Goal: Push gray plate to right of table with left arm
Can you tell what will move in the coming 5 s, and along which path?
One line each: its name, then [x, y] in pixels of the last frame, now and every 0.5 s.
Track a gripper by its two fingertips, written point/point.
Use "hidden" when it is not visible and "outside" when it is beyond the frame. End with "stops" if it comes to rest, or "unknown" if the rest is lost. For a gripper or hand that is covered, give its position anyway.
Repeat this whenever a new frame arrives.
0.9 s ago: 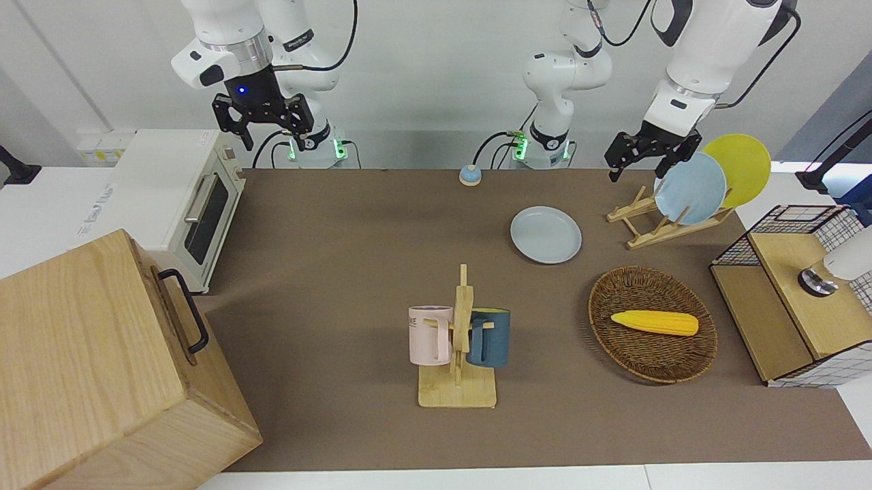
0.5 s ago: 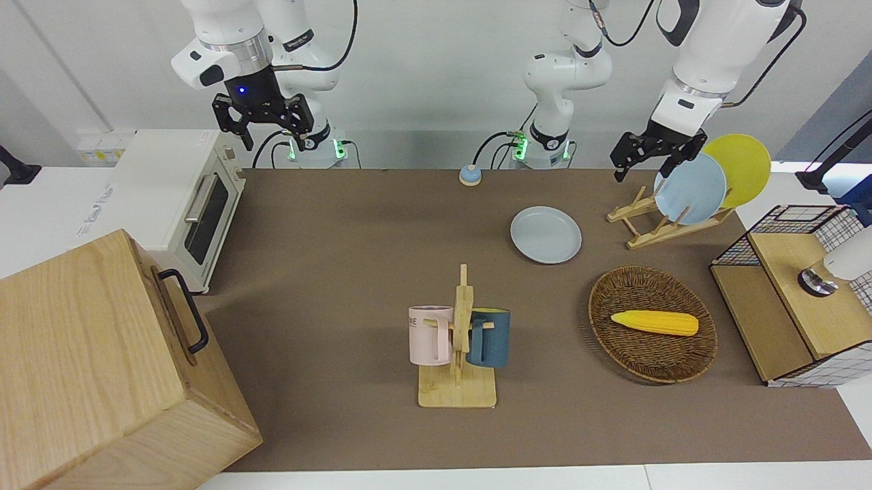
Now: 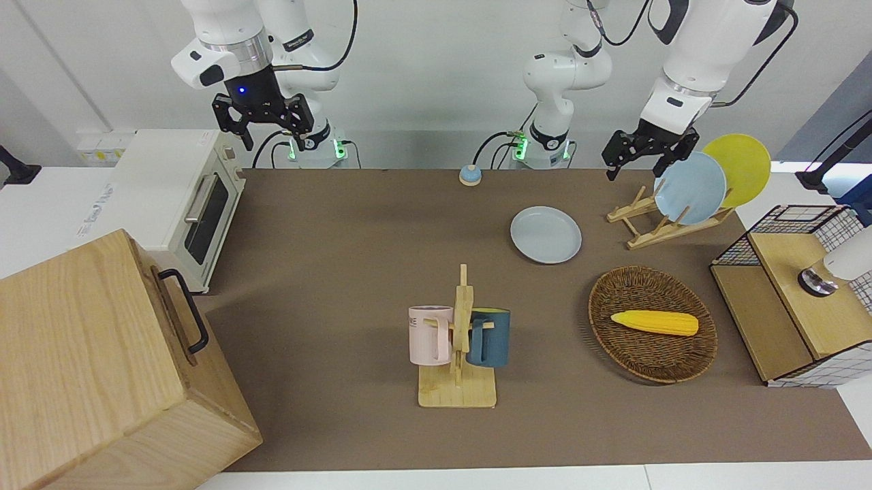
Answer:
gray plate: [546, 234] [546, 234] [546, 234] [546, 234] [546, 234] [546, 234] [546, 234] [546, 234] [546, 234] [531, 234] [517, 236]
right gripper: [610, 178]/[657, 176] [616, 182]/[661, 179] [603, 196]/[634, 195] [590, 211]/[605, 212] [580, 222]/[585, 225] [567, 226]/[571, 229] [564, 227]/[568, 230] [566, 227]/[571, 229] [568, 226]/[573, 229] [553, 226]/[559, 229] [539, 227]/[544, 230]

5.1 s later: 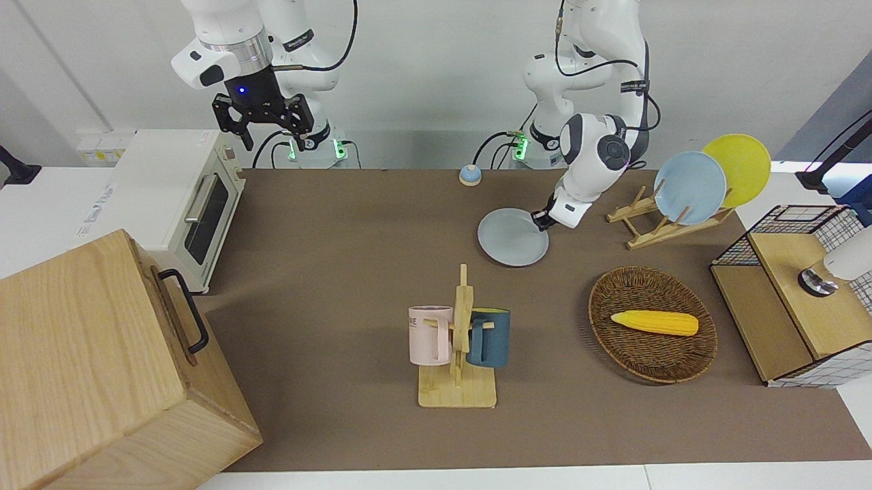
gray plate: [514, 237] [483, 238] [446, 239] [406, 234] [390, 238] [381, 240] stops
right gripper: [535, 227]/[541, 230] [506, 229]/[511, 231] [469, 227]/[474, 229] [431, 222]/[436, 225] [416, 225]/[420, 228] [418, 223]/[422, 225] [440, 213]/[444, 216] [463, 203]/[467, 206] [507, 197]/[511, 200] [568, 188]/[609, 185] [599, 166]/[646, 165]

